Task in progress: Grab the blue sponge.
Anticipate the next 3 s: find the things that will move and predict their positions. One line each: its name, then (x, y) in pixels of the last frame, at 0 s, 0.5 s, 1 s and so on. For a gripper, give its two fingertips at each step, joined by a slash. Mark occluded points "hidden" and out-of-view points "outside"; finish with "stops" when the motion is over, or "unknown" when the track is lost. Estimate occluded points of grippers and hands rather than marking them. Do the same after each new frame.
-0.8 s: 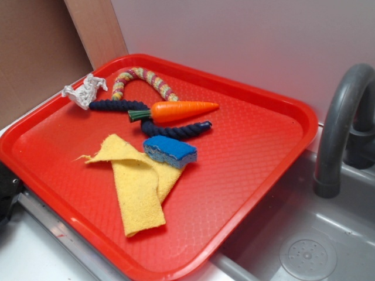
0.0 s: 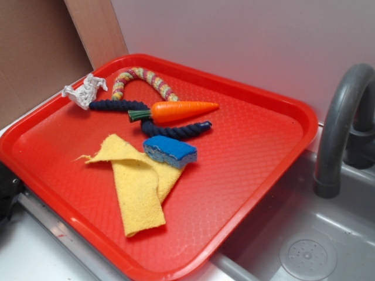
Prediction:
blue sponge: (170, 151) (170, 151) (170, 151) (170, 151) (163, 136) (153, 116) (144, 97)
yellow cloth: (136, 181) (136, 181) (136, 181) (136, 181) (138, 172) (140, 160) (143, 148)
robot's right gripper: outside (61, 29)/(41, 62) (127, 79)/(88, 108) (182, 121)/(144, 146) (198, 149)/(161, 172) (198, 167)/(166, 184) (178, 147)/(156, 162)

